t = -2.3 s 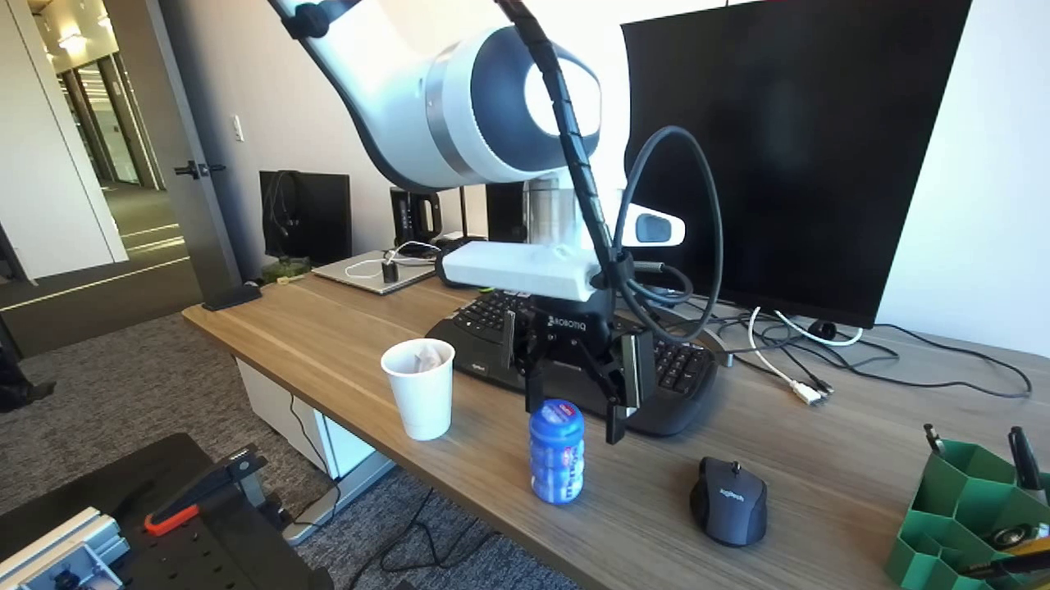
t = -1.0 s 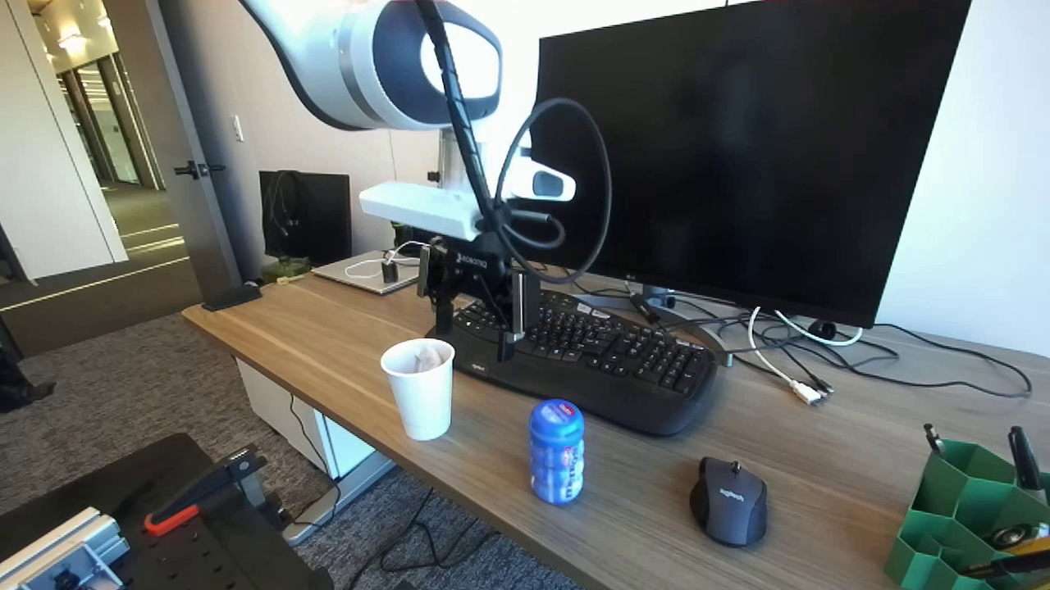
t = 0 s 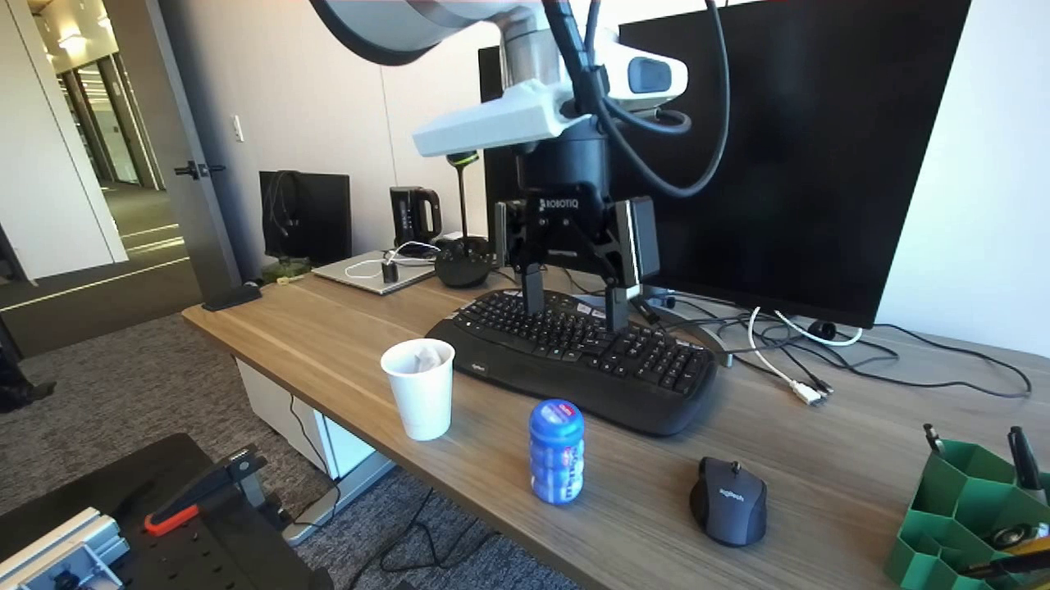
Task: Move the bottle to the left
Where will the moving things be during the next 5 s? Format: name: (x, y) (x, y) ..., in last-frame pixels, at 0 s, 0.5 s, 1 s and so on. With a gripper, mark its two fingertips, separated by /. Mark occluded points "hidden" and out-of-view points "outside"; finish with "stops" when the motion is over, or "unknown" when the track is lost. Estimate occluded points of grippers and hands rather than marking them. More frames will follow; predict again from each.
gripper: (615, 329)/(538, 313) (596, 369)/(522, 348) (594, 380)/(522, 357) (572, 376)/(504, 352) (568, 374)/(501, 351) (571, 384)/(504, 360) (579, 391)/(512, 368) (589, 401)/(521, 377) (624, 437)/(549, 409) (595, 402)/(526, 382) (584, 384)/(516, 366)

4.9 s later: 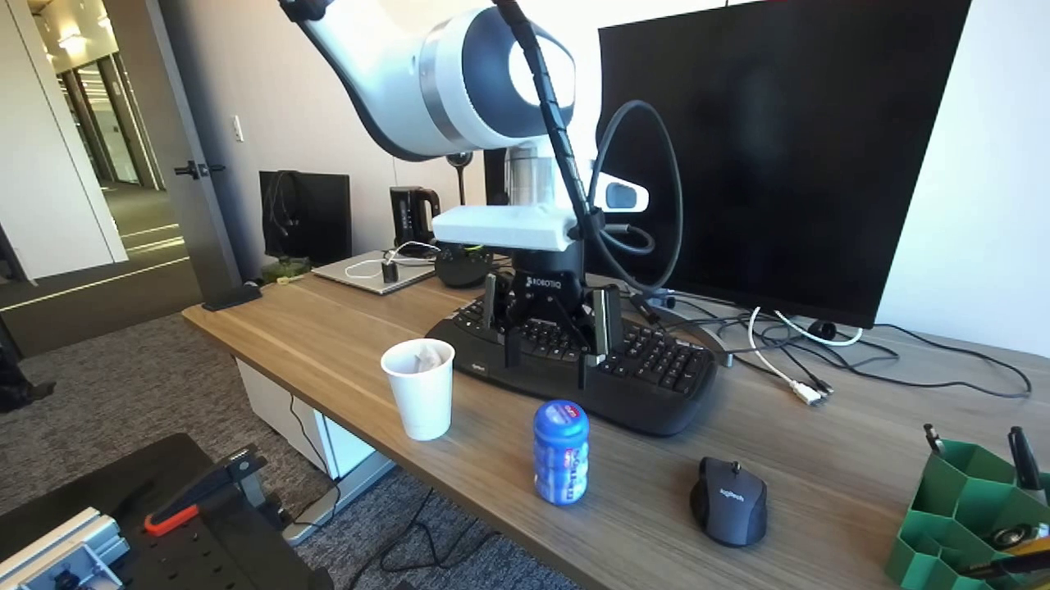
gripper: (584, 386)/(516, 368) (585, 350)/(517, 334) (590, 338)/(531, 323) (575, 351)/(510, 334) (561, 323)/(489, 306) (555, 322)/(484, 305) (555, 322)/(484, 305) (555, 323)/(484, 305) (555, 326)/(483, 308) (569, 325)/(494, 307) (581, 332)/(502, 312)

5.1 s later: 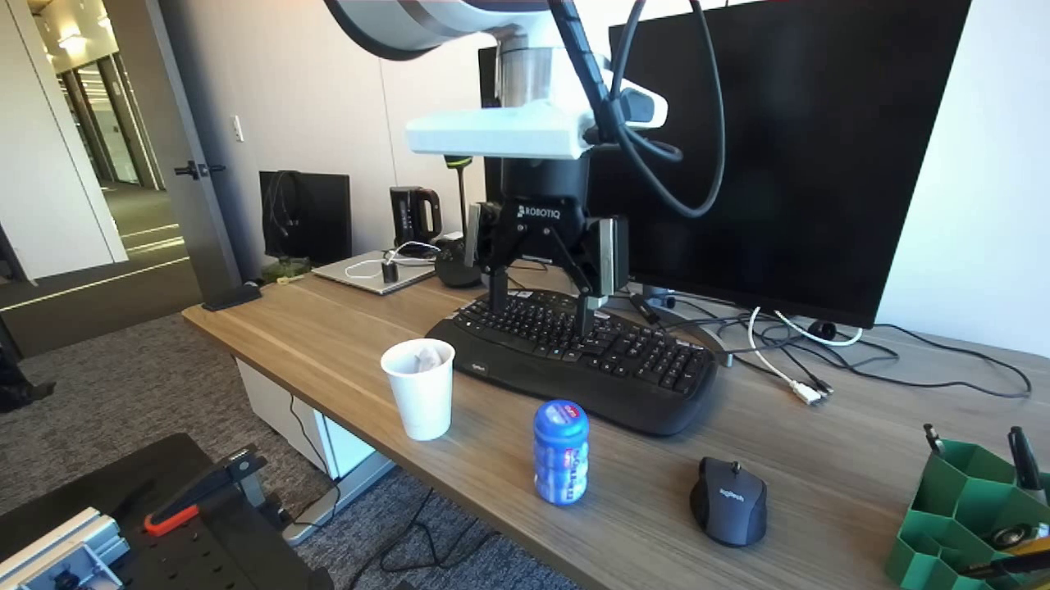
gripper: (582, 333)/(502, 313) (600, 336)/(521, 317) (606, 362)/(526, 340) (601, 380)/(521, 356) (595, 403)/(516, 377) (600, 405)/(521, 380) (607, 416)/(527, 395) (599, 420)/(520, 401) (596, 426)/(518, 407) (579, 432)/(532, 420) (575, 429)/(546, 421)

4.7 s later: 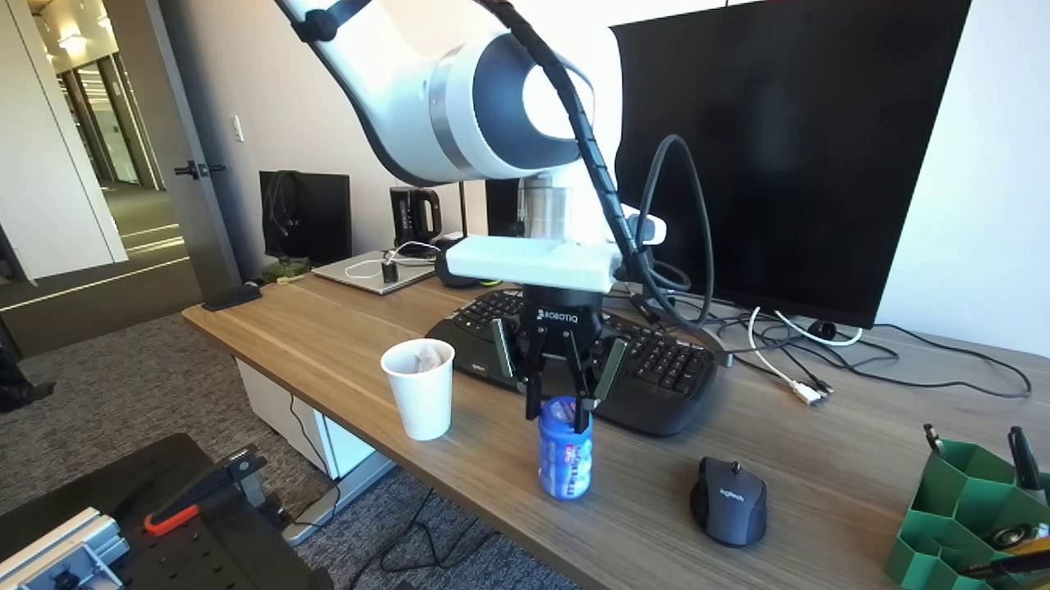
blue Mentos gum bottle: (564, 447) (574, 440) (574, 439) (574, 439) (579, 439) (583, 436) (585, 433) stops
gripper: (580, 429)/(537, 418) (585, 434)/(536, 421) (606, 428)/(528, 407) (610, 429)/(533, 408) (601, 437)/(548, 422) (599, 434)/(554, 421) (598, 424)/(555, 412) (600, 411)/(556, 400) (599, 410)/(555, 399) (594, 406)/(551, 395) (592, 387)/(545, 377)

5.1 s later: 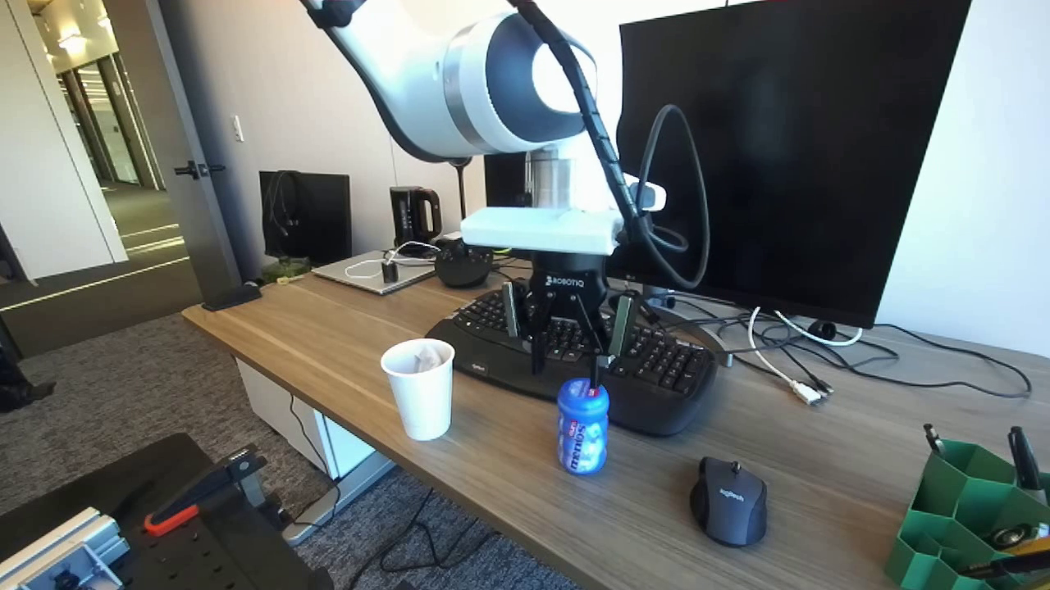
gripper: (594, 385)/(542, 374) (602, 379)/(529, 363) (581, 391)/(518, 369) (579, 393)/(519, 370) (570, 388)/(504, 365) (595, 365)/(525, 346) (614, 376)/(540, 356) (615, 391)/(542, 370) (616, 398)/(543, 376) (617, 404)/(544, 383) (617, 411)/(544, 390)

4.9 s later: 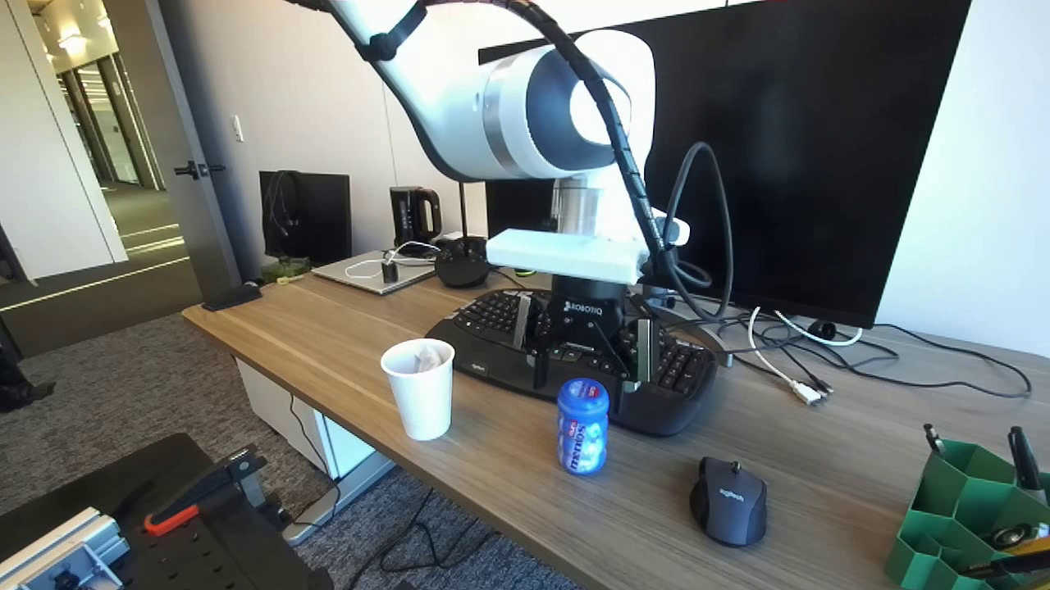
gripper: (617, 411)/(544, 390) (604, 414)/(555, 400) (582, 412)/(575, 410) (589, 414)/(570, 408) (589, 409)/(579, 406) (618, 405)/(565, 391) (630, 400)/(556, 382) (632, 377)/(560, 362) (634, 362)/(563, 349) (635, 370)/(564, 356) (634, 375)/(563, 360)

